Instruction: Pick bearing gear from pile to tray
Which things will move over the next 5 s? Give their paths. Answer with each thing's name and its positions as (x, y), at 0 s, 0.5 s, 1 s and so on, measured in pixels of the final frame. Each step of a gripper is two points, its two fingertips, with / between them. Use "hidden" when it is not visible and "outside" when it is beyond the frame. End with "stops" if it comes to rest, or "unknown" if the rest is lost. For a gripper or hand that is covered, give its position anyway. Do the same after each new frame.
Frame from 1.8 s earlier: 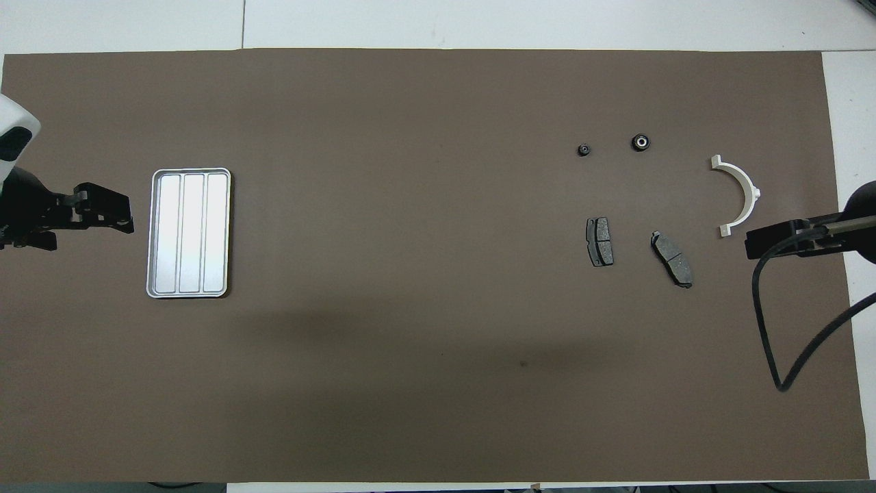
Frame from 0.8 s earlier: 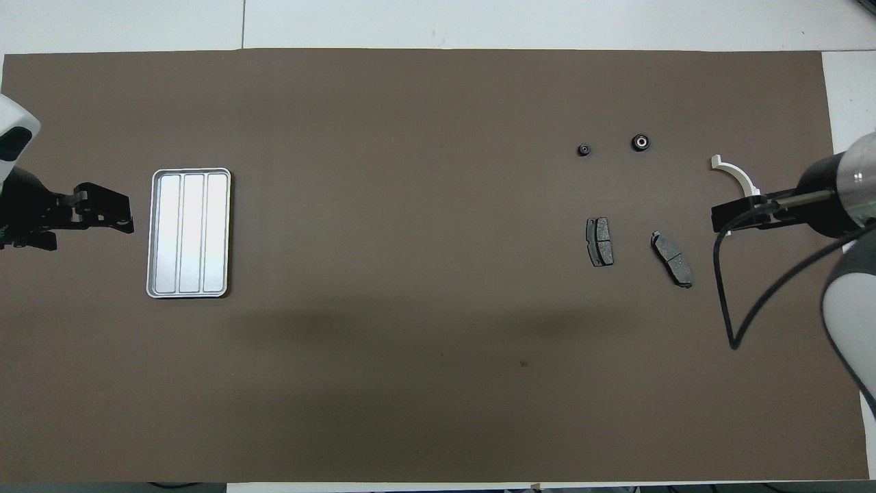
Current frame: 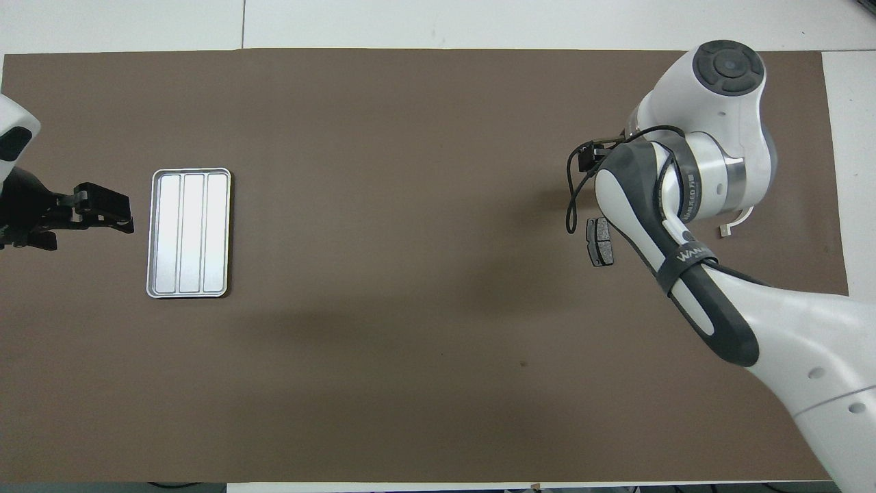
robot's left gripper: (124, 223)/(51, 240) (124, 223)/(51, 240) (124, 223)/(51, 240) (124, 223)/(51, 240) (124, 223)/(51, 240) (124, 223)/(51, 240) (124, 223)/(51, 240) (124, 223)/(51, 240) (124, 223)/(51, 240) (124, 223)/(51, 240) (140, 216)/(67, 231)
robot's right gripper: (643, 169)/(592, 171) (613, 151)/(566, 151) (612, 151)/(569, 149) (607, 155)/(574, 151) (597, 153)/(585, 151) (600, 158)/(587, 157) (544, 176)/(529, 172) (392, 244)/(379, 235) (380, 242)/(369, 234) (385, 241)/(375, 233) (422, 242)/(388, 218)

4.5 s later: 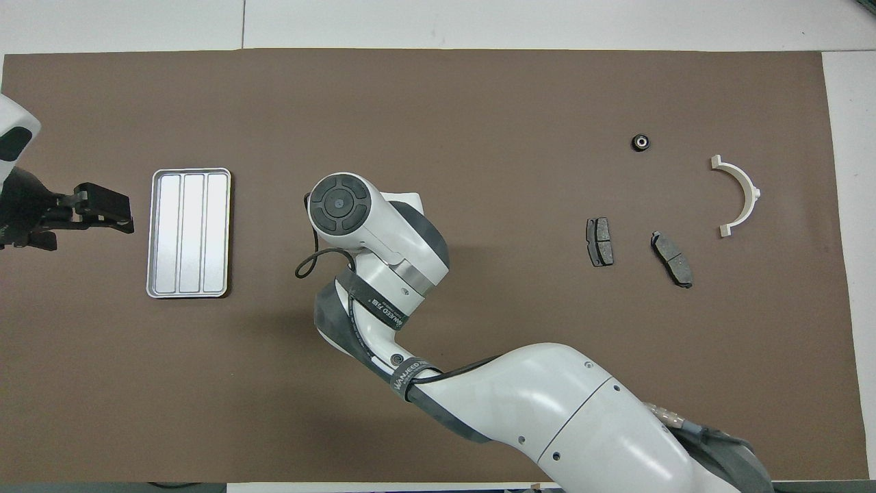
small black bearing gear: hidden hidden (381, 237) (381, 237) hidden hidden hidden hidden hidden (223, 233) (205, 246)
robot's left gripper: (124, 223)/(51, 240) (138, 217)/(65, 232) (276, 194)/(216, 218) (386, 211)/(339, 232) (390, 223)/(351, 242) (386, 227)/(364, 239) (387, 227)/(365, 238) (386, 231)/(372, 238) (364, 227)/(353, 232) (239, 228)/(226, 230) (196, 253)/(184, 252)
robot's right gripper: (385, 241)/(375, 233) (420, 243)/(387, 220) (559, 158)/(506, 144) (689, 131)/(637, 132) (672, 142)/(624, 144) (664, 143)/(618, 142) (658, 147)/(614, 145) (656, 145)/(622, 144) (649, 144)/(632, 143) (649, 153)/(632, 153) (548, 187)/(527, 181)

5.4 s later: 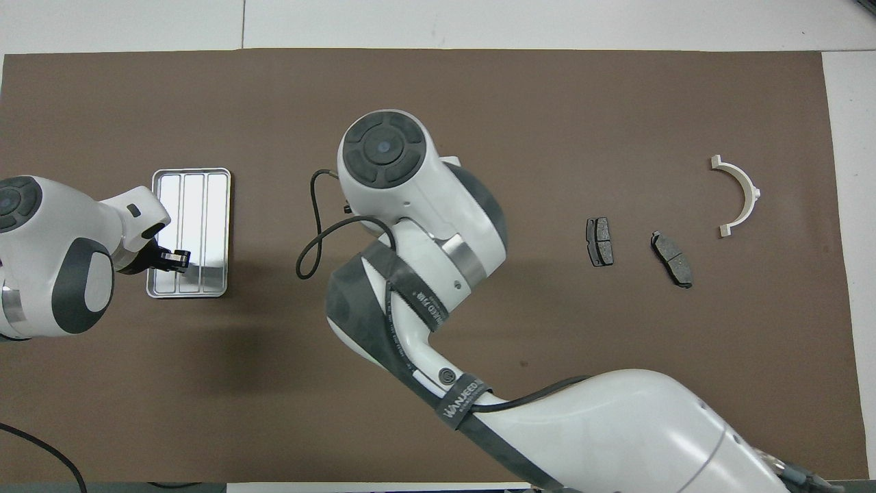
larger black bearing gear: hidden hidden hidden (387, 237) (387, 237) hidden hidden hidden hidden (191, 202) (197, 206)
robot's left gripper: (178, 263)/(166, 262) (191, 261)/(179, 261) (204, 259)/(170, 259) (309, 225)/(262, 240) (387, 211)/(345, 233) (396, 223)/(355, 244) (395, 227)/(361, 245) (384, 232)/(369, 240) (260, 196)/(242, 202) (193, 198)/(175, 200) (200, 202)/(183, 203)
robot's right gripper: (407, 236)/(389, 225) (393, 244)/(379, 234) (414, 241)/(385, 222) (477, 190)/(435, 165) (562, 159)/(511, 148) (648, 146)/(592, 152) (766, 164)/(701, 176) (825, 231)/(749, 244) (829, 232)/(750, 242) (831, 215)/(752, 228) (832, 213)/(753, 226)

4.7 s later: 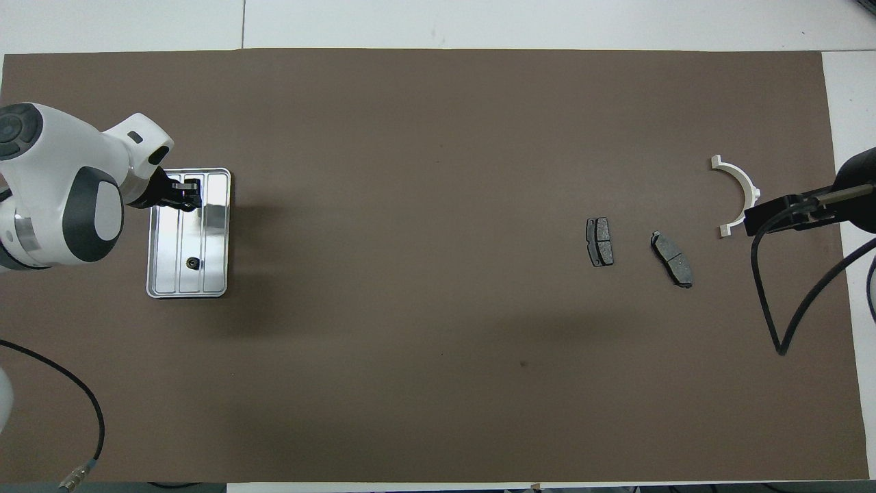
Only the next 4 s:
robot's left gripper: (196, 200)/(178, 201) (201, 204)/(184, 204) (203, 205)/(176, 206) (159, 194)/(105, 196) (108, 218)/(40, 223) (120, 222)/(52, 225) (114, 210)/(42, 215) stops

